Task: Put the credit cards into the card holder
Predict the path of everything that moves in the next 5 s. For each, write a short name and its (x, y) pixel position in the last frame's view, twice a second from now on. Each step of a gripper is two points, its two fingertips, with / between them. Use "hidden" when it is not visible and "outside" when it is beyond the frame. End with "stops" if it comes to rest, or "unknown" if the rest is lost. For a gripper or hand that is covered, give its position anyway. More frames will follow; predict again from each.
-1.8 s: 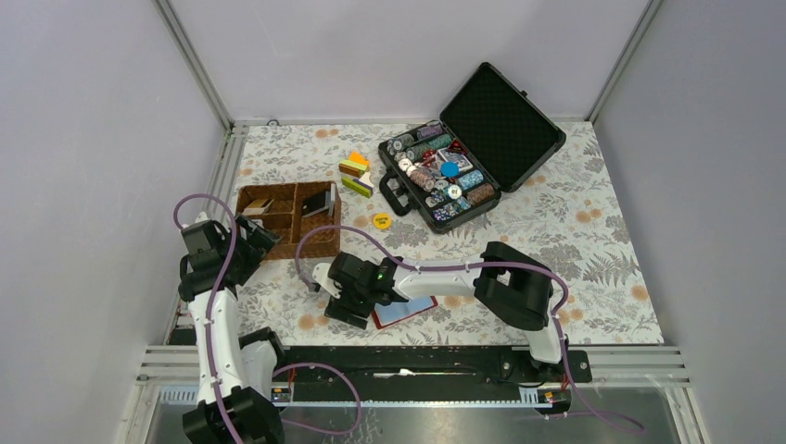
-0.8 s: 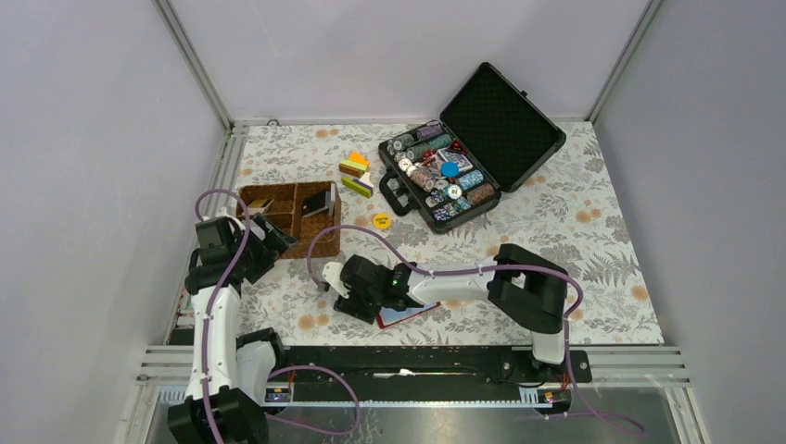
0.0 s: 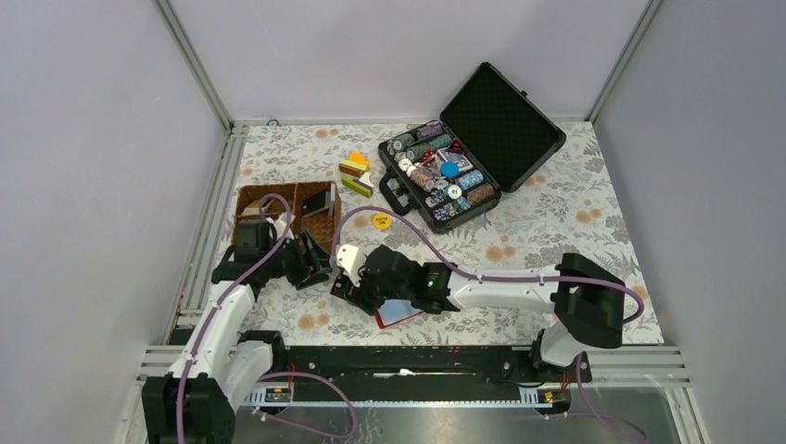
black credit card: (344, 289) (345, 288) (353, 291) (362, 294) (372, 298) (380, 307) (403, 286) (406, 286) (407, 291) stops
robot's left gripper: (329, 276)/(342, 266) (345, 276)/(348, 274) (351, 276)/(351, 276) (361, 275)/(361, 275) (378, 284)/(378, 284) (381, 289)/(382, 291) (360, 284)/(379, 279) (365, 296)/(380, 288) (369, 297)/(378, 293) stops
robot's right gripper: (349, 300)/(356, 280) (349, 298)/(357, 278) (351, 303)/(363, 274) (381, 276)/(393, 252) (387, 306)/(387, 294) (381, 304)/(381, 304) (405, 284)/(405, 284) (407, 284)/(407, 284) (408, 291)/(408, 291) stops

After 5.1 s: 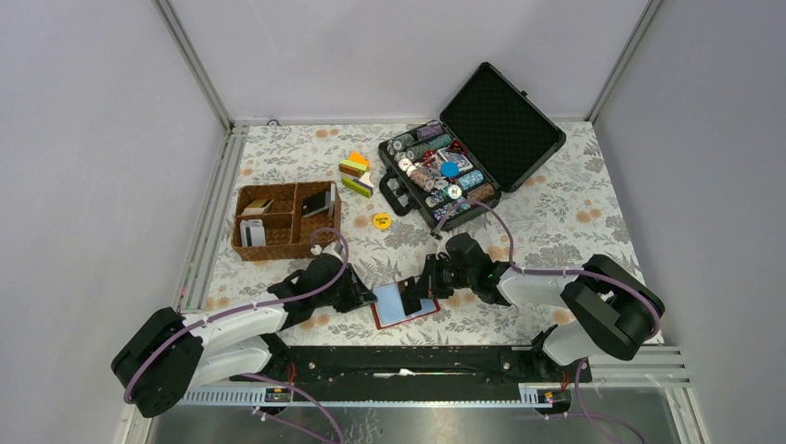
red card holder with blue sleeves: (405, 304) (407, 304) (403, 304) (399, 304) (399, 304) (401, 303) (409, 297) (419, 293) stops
robot's left gripper: (371, 300)/(376, 298) (371, 301)/(375, 300) (371, 301)/(374, 300) (372, 301)/(374, 300) (372, 301)/(374, 300) (371, 301)/(376, 299) (371, 302)/(375, 300) (371, 302)/(376, 299) (371, 302)/(376, 299) (387, 308)/(391, 306) (392, 306)/(394, 305)
robot's right gripper: (410, 294)/(410, 294) (409, 296)/(409, 296) (406, 299)/(406, 299) (401, 300)/(401, 300) (398, 300)/(399, 301) (389, 297)/(400, 298) (390, 294)/(410, 290) (402, 296)/(426, 286) (411, 294)/(438, 281) (412, 293)/(437, 281) (404, 299)/(424, 290)

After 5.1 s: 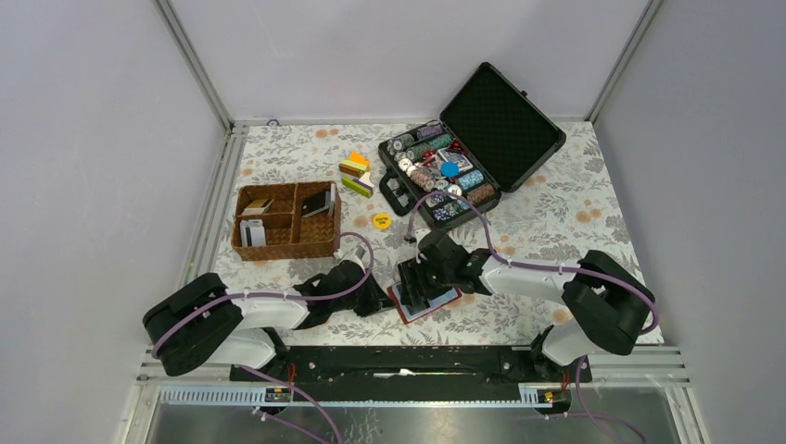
robot's left gripper: (394, 304)/(395, 304) (393, 304)/(395, 303) (346, 258)/(370, 247) (323, 203)/(348, 194) (326, 200)/(348, 193) (331, 195)/(348, 190) (332, 192)/(344, 188) (333, 188)/(338, 187) (331, 190)/(333, 189) (321, 184)/(321, 184) (304, 176)/(304, 175)
robot's right gripper: (403, 301)/(422, 292) (402, 302)/(423, 292) (406, 253)/(434, 245) (404, 244)/(432, 236) (408, 247)/(434, 239) stops

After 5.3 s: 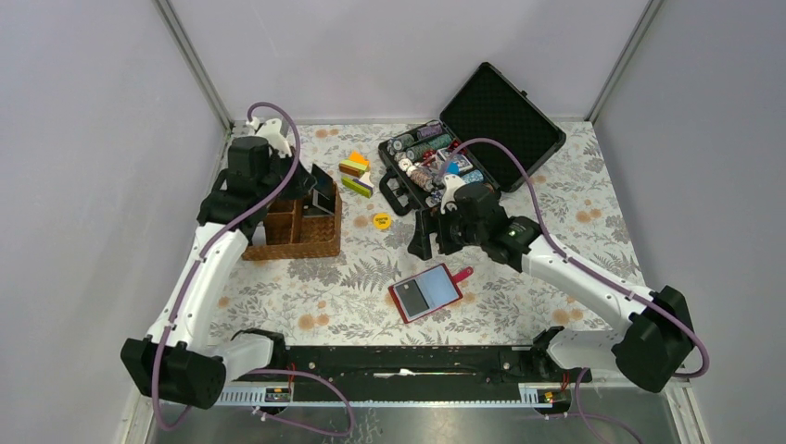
black credit card: (322, 182) (380, 227) (397, 246) (414, 265) (422, 277) (415, 276) (407, 275) (408, 285) (409, 290) stops
robot's left gripper: (314, 179)/(314, 179) (380, 234)/(380, 234) (394, 251)/(395, 251) (388, 249)/(402, 257) (393, 280)/(408, 277) (408, 275)/(411, 273) (402, 275)/(402, 275) (405, 290)/(405, 290) (407, 289)/(408, 289) (403, 291)/(403, 291) (410, 293)/(410, 293)
robot's right gripper: (409, 248)/(435, 239) (412, 244)/(426, 230) (414, 256)/(415, 246) (412, 254)/(412, 254) (420, 277)/(420, 277) (412, 271)/(412, 271) (426, 268)/(442, 269) (454, 288)/(465, 290) (450, 294)/(454, 295) stops

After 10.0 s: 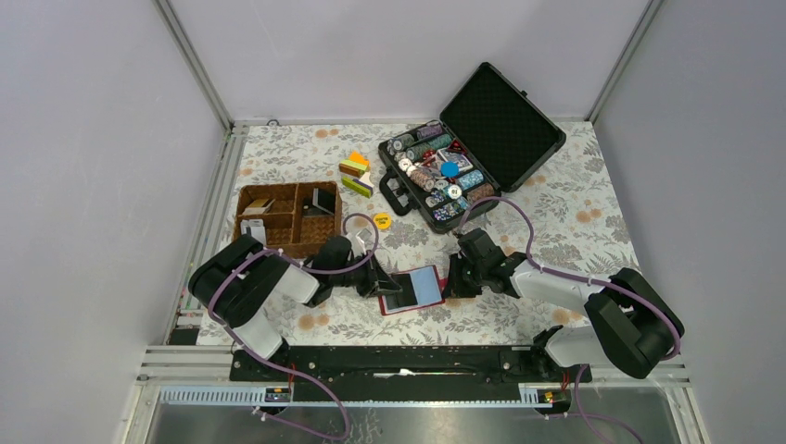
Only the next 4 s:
robot's right gripper: (444, 295)/(444, 295) (443, 295)/(443, 295) (442, 295)/(442, 295) (440, 296)/(447, 296) (443, 290)/(455, 290) (448, 279)/(450, 279) stops

